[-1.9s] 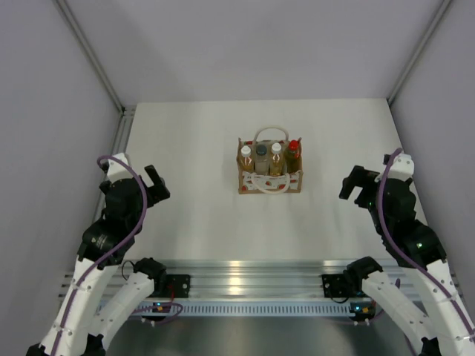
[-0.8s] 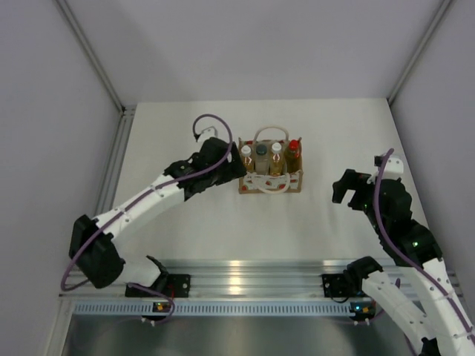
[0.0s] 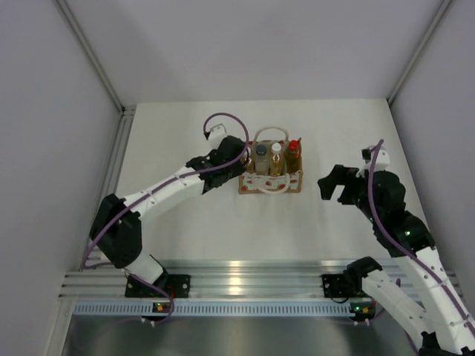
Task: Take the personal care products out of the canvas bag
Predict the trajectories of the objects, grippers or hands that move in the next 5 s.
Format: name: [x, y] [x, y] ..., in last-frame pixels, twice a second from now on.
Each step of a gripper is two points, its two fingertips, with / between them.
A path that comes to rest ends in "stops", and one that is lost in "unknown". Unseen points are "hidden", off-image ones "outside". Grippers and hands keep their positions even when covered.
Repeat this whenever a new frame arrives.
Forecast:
amber bottle with white cap: [247, 166] [248, 166] [249, 166] [249, 166] [249, 166] [249, 166] [249, 166] [249, 161] [250, 150] [280, 122] [329, 136]
left gripper: [245, 159]/[235, 162] [243, 163]/[237, 165] [242, 167]/[238, 168] stops
right gripper: [325, 198]/[341, 202] [286, 178]/[303, 181] [255, 161]/[272, 163] [240, 152]/[257, 154] [240, 151]/[254, 153] [242, 151]/[252, 153] [243, 151]/[252, 153] [243, 145]/[252, 147] [246, 133]/[256, 135] [286, 107]/[295, 109] [333, 122]/[343, 124]

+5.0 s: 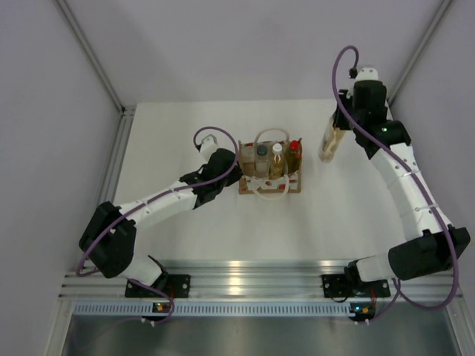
amber bottle with white cap: [333, 137] [329, 167] stops
clear square bottle with dark cap: [262, 165] [262, 165] [262, 165] [262, 165] [262, 165] [262, 165] [262, 165] [262, 165] [262, 165] [264, 157] [269, 144]
right gripper: [337, 123]/[347, 125] [331, 153]/[341, 156] [307, 155]/[320, 158] [279, 157]/[295, 160] [256, 160]/[272, 161] [253, 158]/[269, 160] [254, 156]/[268, 157] [255, 155]/[267, 156] [255, 153]/[266, 154] [261, 147]/[271, 149] [272, 140]/[282, 145]

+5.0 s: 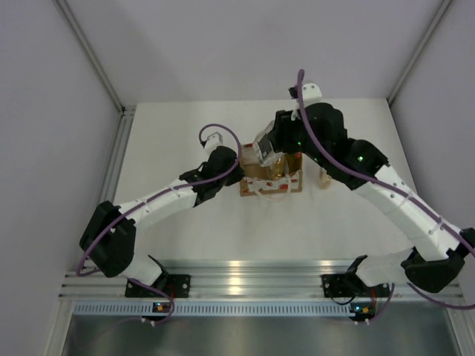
clear square bottle with dark cap: [269, 144] [271, 181] [273, 219] [271, 229] stops
right gripper: [272, 140]/[282, 145] [271, 175]/[281, 180] [270, 210]/[281, 215] [266, 222]/[279, 227] [261, 224]/[277, 230] [264, 199]/[281, 202] [271, 165]/[287, 167] [268, 158]/[284, 159] [267, 157]/[281, 158] [267, 155]/[278, 156] [271, 152]/[281, 154]

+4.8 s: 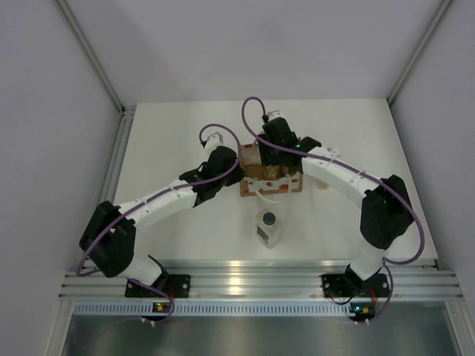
amber bottle with white cap: [272, 162] [281, 158] [297, 164] [312, 197] [308, 214] [303, 215] stops
right gripper: [267, 152]/[278, 154] [280, 152]/[289, 155] [298, 161]/[306, 167] [309, 193]/[319, 198] [305, 209]/[316, 213] [300, 213]/[311, 216] [295, 218]/[310, 219] [291, 180]/[307, 182] [286, 156]/[302, 157] [286, 152]/[301, 153] [288, 150]/[299, 151]

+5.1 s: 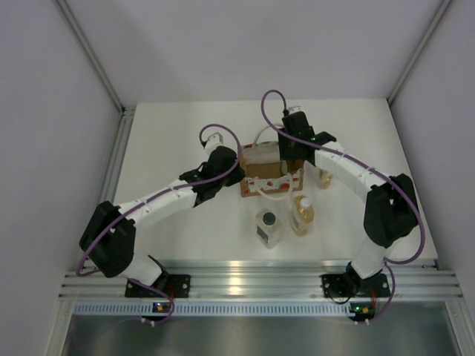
yellow bottle with red cap: [292, 162] [287, 159] [282, 153] [317, 153] [336, 185] [341, 199] [341, 203] stops
left gripper: [243, 168]/[240, 168] [243, 168]/[240, 168] [243, 168]/[240, 168] [243, 164]/[238, 166] [239, 150]/[231, 158] [231, 139]/[220, 149] [211, 140]/[199, 150] [185, 148]/[174, 158] [155, 156]/[144, 166] [133, 171]/[122, 182] [128, 185]/[117, 196]
right gripper: [288, 150]/[298, 151] [285, 145]/[295, 146] [287, 134]/[296, 140] [324, 134]/[332, 141] [340, 168]/[349, 174] [344, 184]/[354, 187] [338, 191]/[352, 194] [335, 188]/[352, 192] [348, 194]/[365, 200] [363, 211]/[380, 217] [370, 218]/[387, 225]

